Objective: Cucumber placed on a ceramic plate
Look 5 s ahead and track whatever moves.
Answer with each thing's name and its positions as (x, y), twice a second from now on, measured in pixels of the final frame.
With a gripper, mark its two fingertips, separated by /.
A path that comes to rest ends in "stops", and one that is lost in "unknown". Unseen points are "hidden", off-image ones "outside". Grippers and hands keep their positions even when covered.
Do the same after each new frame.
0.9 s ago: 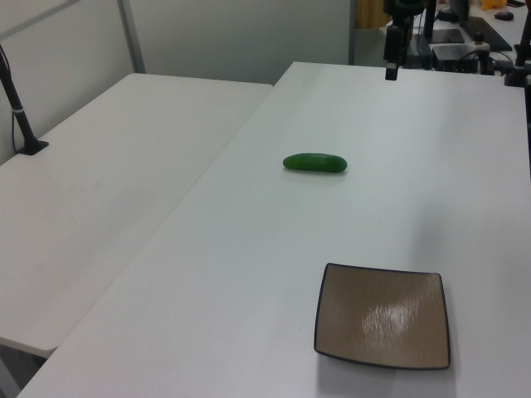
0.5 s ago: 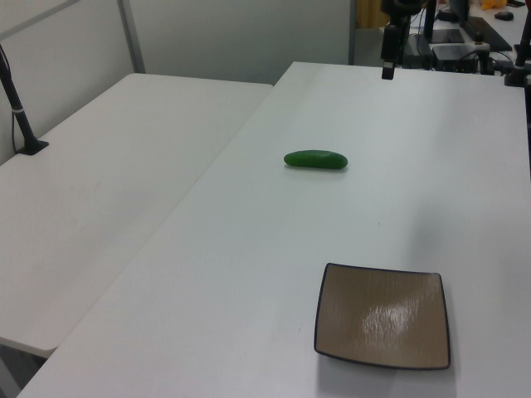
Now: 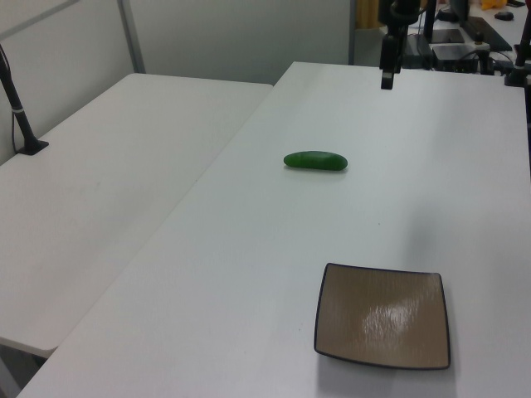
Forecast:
green cucumber: (316, 161) (315, 162) (316, 161) (316, 161) (316, 160) (315, 161) (316, 157) (319, 122) (345, 90) (372, 89) (391, 110)
gripper: (394, 74)/(386, 89) (351, 89)/(340, 103) (327, 104)/(314, 118) (320, 123)/(307, 138) (318, 140)/(306, 158) (318, 154)/(308, 172) (313, 157)/(308, 166) (314, 124)/(308, 133) (341, 93)/(335, 101) (368, 96)/(363, 104) (382, 116)/(380, 124)

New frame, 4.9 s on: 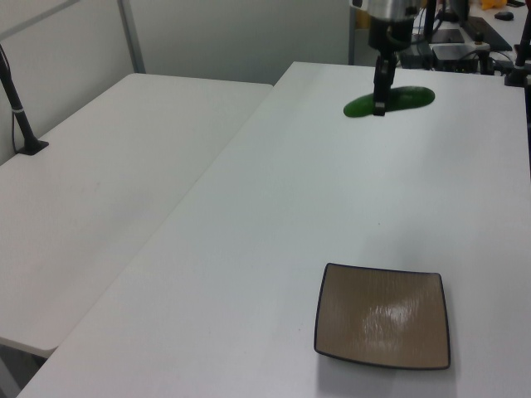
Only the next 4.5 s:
green cucumber: (390, 100) (394, 166) (396, 232) (389, 286) (383, 305) (383, 303) (381, 313) stops
gripper: (381, 111)/(379, 119) (391, 166)/(391, 177) (385, 234)/(384, 248) (376, 293)/(374, 309) (378, 298)/(375, 320) (375, 280)/(371, 313) (389, 197)/(380, 224) (420, 98)/(400, 115) (421, 77)/(402, 92) (392, 70)/(383, 84)

